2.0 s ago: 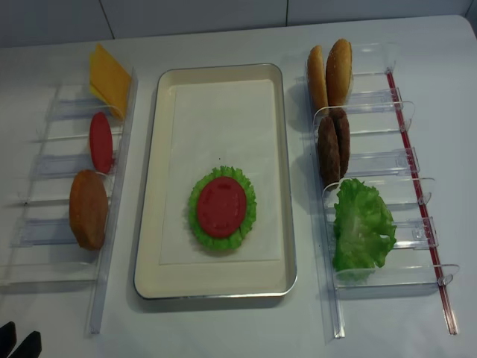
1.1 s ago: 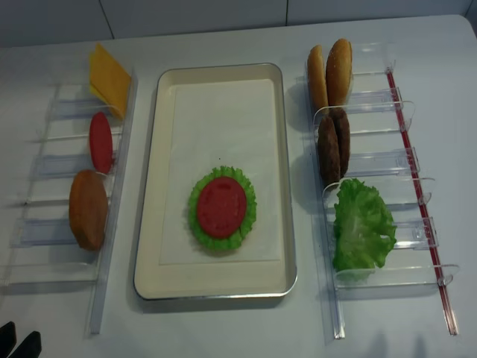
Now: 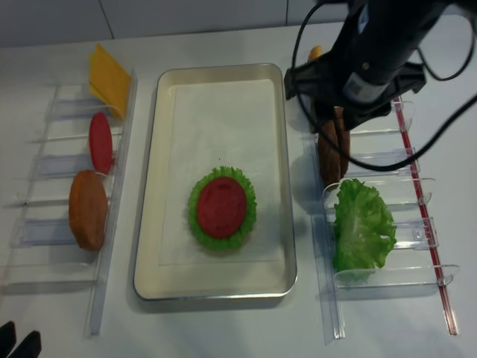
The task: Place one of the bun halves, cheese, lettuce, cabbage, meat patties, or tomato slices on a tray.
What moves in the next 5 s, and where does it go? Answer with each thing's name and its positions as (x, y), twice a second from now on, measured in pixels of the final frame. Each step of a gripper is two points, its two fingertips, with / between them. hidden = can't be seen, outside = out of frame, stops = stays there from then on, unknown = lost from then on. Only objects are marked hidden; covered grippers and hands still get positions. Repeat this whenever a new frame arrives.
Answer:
brown meat patty: (328, 151) (328, 151) (328, 151) (328, 151) (326, 147) (322, 140) (319, 133) (279, 151) (231, 174) (221, 183) (218, 186)
right gripper: (315, 131)/(346, 129) (316, 139)/(346, 139) (313, 147)/(343, 147) (310, 156)/(340, 154) (310, 151)/(336, 149) (312, 138)/(331, 137) (314, 125)/(326, 126) (280, 144)/(286, 142) (239, 168)/(239, 163) (229, 179)/(227, 172) (225, 181)/(223, 174)

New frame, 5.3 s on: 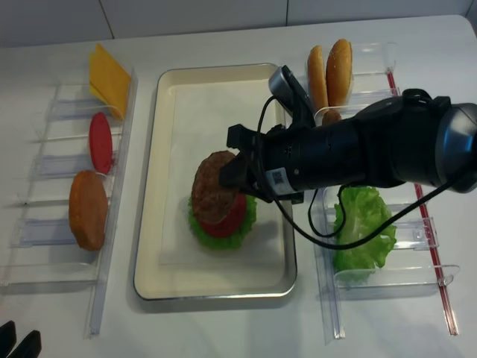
brown meat patty: (215, 187) (210, 192) (212, 195) (214, 197) (216, 198) (218, 198) (219, 199) stops
right gripper: (223, 183)/(221, 176) (217, 186)/(215, 180) (218, 189)/(216, 183) (221, 191)/(219, 184) (223, 192)/(221, 186) (225, 193)/(223, 185) (228, 198)/(222, 183) (229, 199)/(221, 183) (231, 204)/(224, 189) (241, 195)/(230, 180) (257, 176)/(246, 162)

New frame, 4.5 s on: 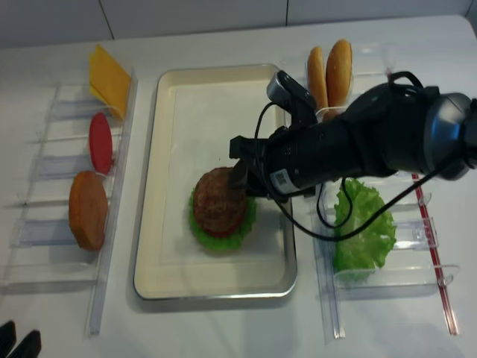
right gripper: (240, 196)/(230, 181) (256, 177)/(245, 163) (299, 176)/(290, 163) (375, 203)/(366, 189) (417, 223)/(406, 209) outside outside outside outside outside outside

